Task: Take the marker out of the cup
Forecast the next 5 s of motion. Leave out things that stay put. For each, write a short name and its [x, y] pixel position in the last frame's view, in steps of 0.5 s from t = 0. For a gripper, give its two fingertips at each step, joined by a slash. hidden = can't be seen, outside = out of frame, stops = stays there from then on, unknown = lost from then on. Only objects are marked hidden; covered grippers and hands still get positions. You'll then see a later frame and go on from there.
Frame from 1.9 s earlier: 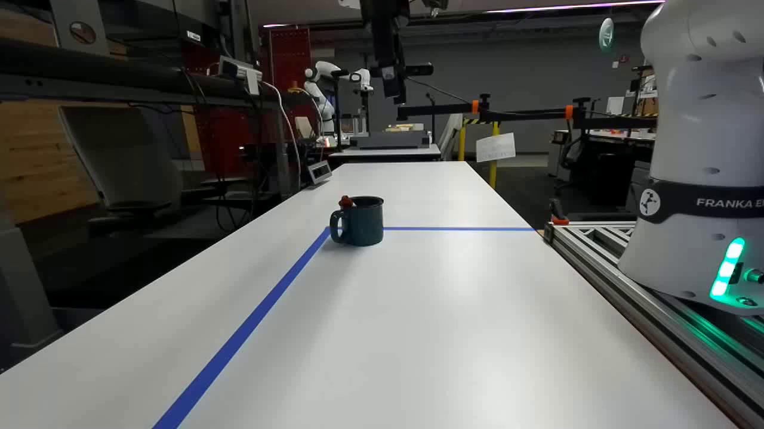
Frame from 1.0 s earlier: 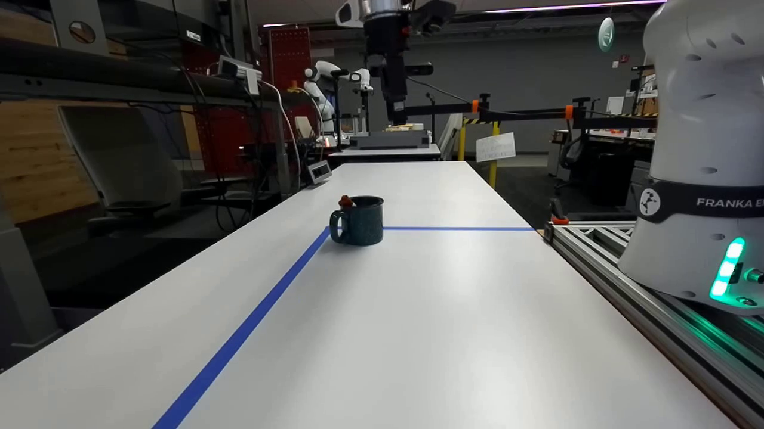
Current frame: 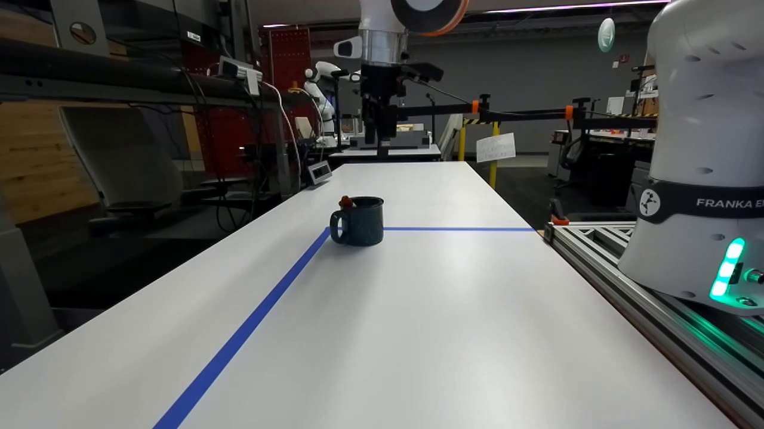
red-capped marker: [358, 218] [358, 218] [358, 218] [358, 218] [358, 218] [358, 218] [356, 219] [353, 220] [350, 220] [349, 212] [348, 203]
gripper: [370, 143]/[382, 156] [349, 158]/[364, 170] [356, 162]/[376, 170] [368, 177]/[386, 184] [350, 187]/[367, 194] [349, 197]/[356, 200] [350, 200]/[356, 202] [347, 201]/[354, 204] [344, 202]/[352, 205] [344, 207]/[354, 211] [347, 212]/[352, 214]

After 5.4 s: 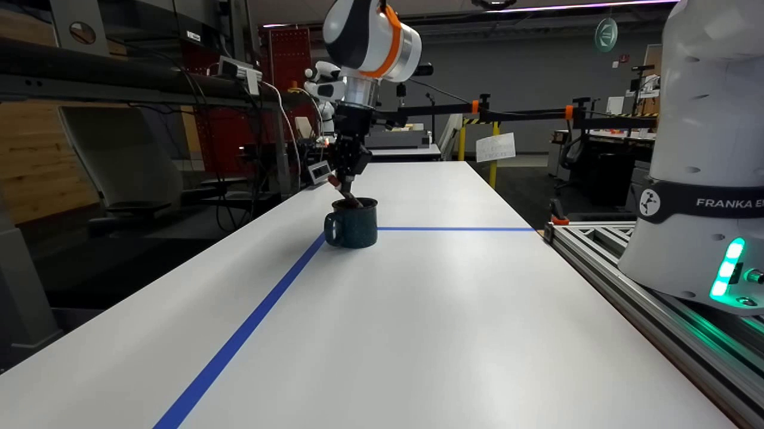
red-capped marker: [347, 195] [322, 198] [297, 200] [306, 227] [314, 247] [316, 257] [315, 268] [310, 276] [301, 279] [293, 282] [271, 284]
gripper: [341, 190]/[346, 191] [305, 157]/[311, 159] [289, 194]/[299, 196] [302, 232]/[312, 233] [309, 247]/[319, 248] [314, 260]/[324, 260] [311, 270]/[322, 270] [312, 277]/[322, 277] [312, 278]/[326, 278] [292, 246]/[331, 250] [291, 179]/[325, 189]

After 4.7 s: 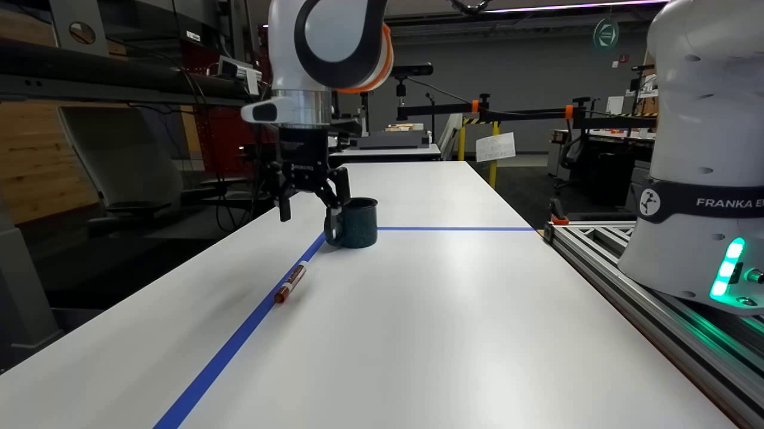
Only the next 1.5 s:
red-capped marker: [290, 282] [264, 283] [241, 282] [224, 282]
gripper: [288, 220]/[330, 227] [296, 167]/[325, 177] [307, 152]/[329, 163] [308, 153]/[329, 163]

